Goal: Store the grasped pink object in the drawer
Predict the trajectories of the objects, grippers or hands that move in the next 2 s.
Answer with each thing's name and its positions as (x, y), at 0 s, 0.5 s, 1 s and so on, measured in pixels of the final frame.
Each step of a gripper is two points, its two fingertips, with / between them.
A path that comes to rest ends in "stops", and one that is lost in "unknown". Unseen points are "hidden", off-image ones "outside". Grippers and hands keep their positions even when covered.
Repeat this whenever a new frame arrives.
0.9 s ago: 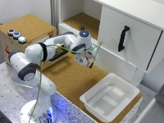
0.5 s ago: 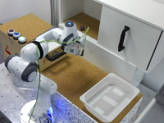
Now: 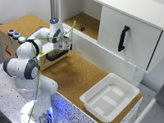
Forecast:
small pink object: (64, 43) hidden hidden hidden (51, 49)
gripper: (66, 42)/(62, 42) (56, 41)/(52, 41) (51, 45)/(48, 46) (51, 45)/(48, 46) (55, 38)/(46, 40)

